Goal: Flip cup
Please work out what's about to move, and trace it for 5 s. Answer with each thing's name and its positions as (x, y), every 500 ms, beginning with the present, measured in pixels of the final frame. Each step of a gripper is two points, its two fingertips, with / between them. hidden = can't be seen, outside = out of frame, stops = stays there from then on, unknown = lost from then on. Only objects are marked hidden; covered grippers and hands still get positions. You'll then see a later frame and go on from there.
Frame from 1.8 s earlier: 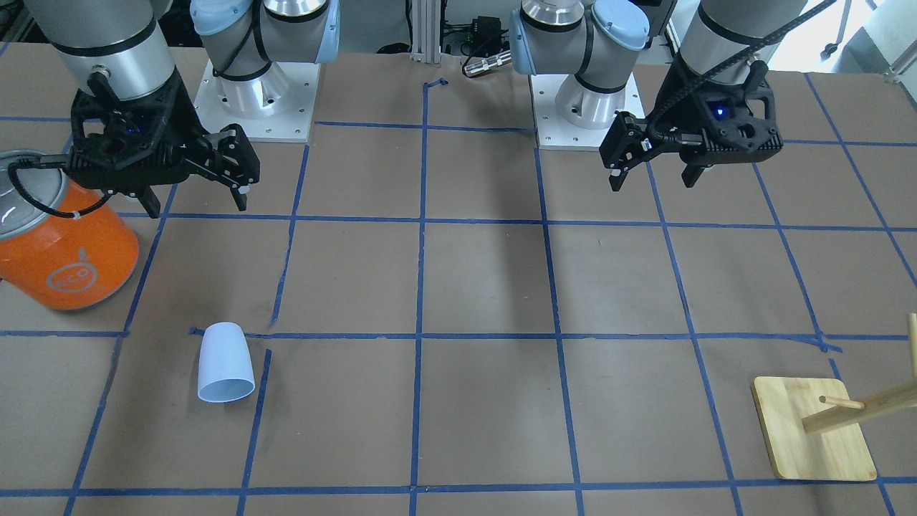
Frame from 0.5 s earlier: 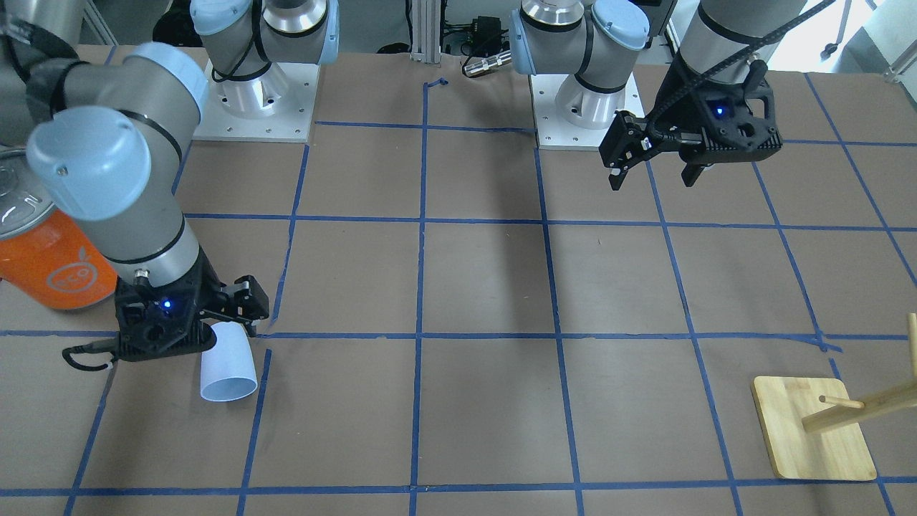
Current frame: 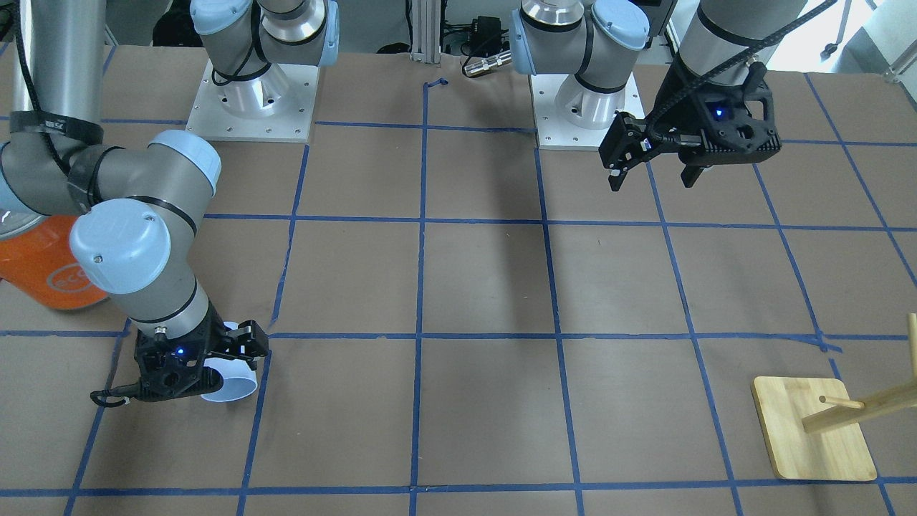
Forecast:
pale blue cup: (225, 364) (225, 364) (226, 364) (227, 363) (228, 363) (244, 363) (341, 347) (397, 330) (436, 313) (447, 318) (454, 325)
robot's right gripper: (252, 366)/(188, 376) (255, 363)/(196, 373) (258, 367)/(201, 376) (259, 369)/(202, 379) (259, 369)/(205, 379) (264, 365)/(214, 376) (363, 340)/(318, 362) (439, 303)/(410, 338) (455, 295)/(447, 335) (466, 299)/(463, 338) (468, 308)/(466, 347)

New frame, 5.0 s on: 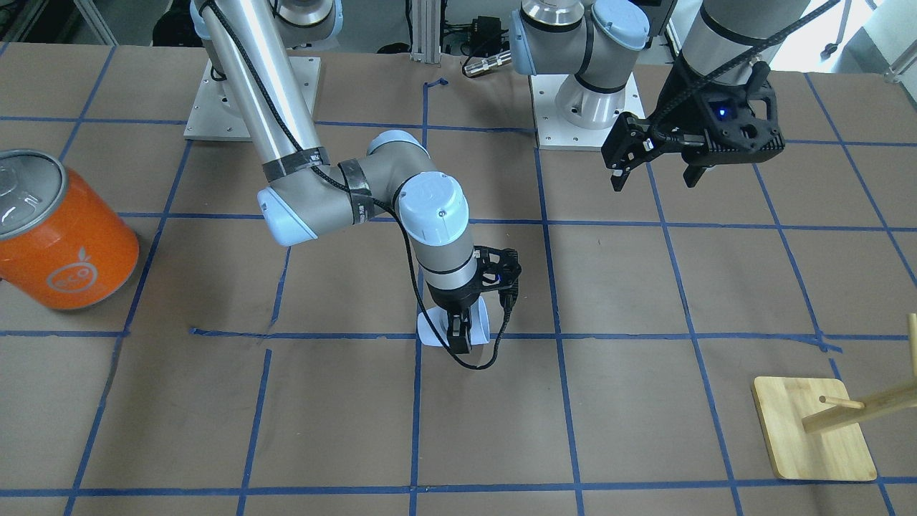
robot's left gripper: (683, 183)/(617, 187) (683, 183)/(617, 187) (683, 183)/(616, 187) (682, 188)/(616, 192) (669, 207)/(606, 210) (603, 275)/(551, 274) (554, 317)/(509, 314) (523, 330)/(482, 327) (506, 330)/(467, 328) (487, 328)/(454, 327) (466, 326)/(453, 326)
robot's right gripper: (468, 308)/(466, 347) (465, 306)/(463, 351) (466, 305)/(463, 351) (456, 281)/(449, 329) (387, 254)/(358, 301) (329, 236)/(268, 271) (286, 203)/(212, 226) (281, 191)/(203, 202) (264, 186)/(186, 192) (254, 178)/(175, 180) (253, 178)/(175, 178)

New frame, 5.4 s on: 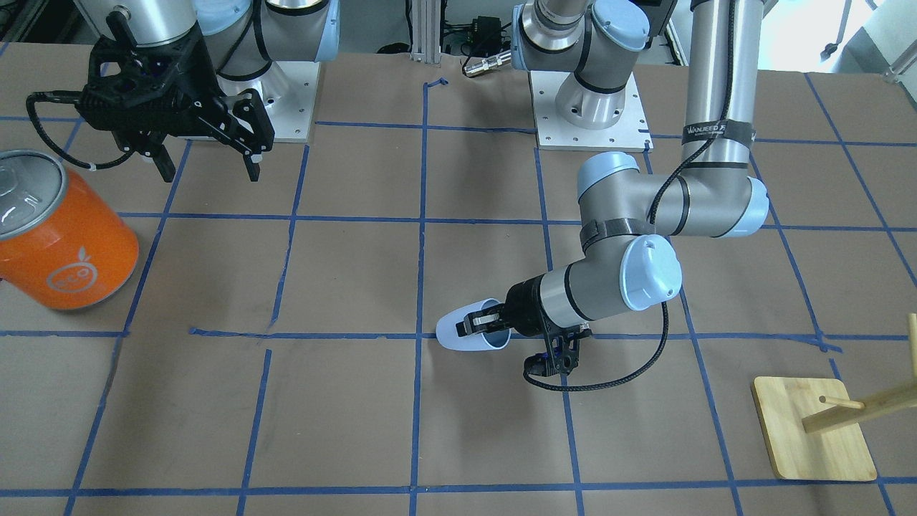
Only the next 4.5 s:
pale blue cup: (473, 327) (520, 347) (567, 366) (630, 391) (652, 400) (658, 404) stops
robot's left gripper: (461, 330)/(456, 331) (489, 351)/(485, 352) (582, 373)/(577, 374) (628, 390)/(623, 390) (635, 405)/(630, 406) (640, 406)/(634, 406) (663, 397)/(623, 401) (700, 324)/(633, 329) (702, 225)/(631, 228) (689, 194)/(620, 196)
robot's right gripper: (254, 178)/(176, 178) (254, 177)/(177, 177) (254, 178)/(176, 179) (248, 186)/(167, 187) stops

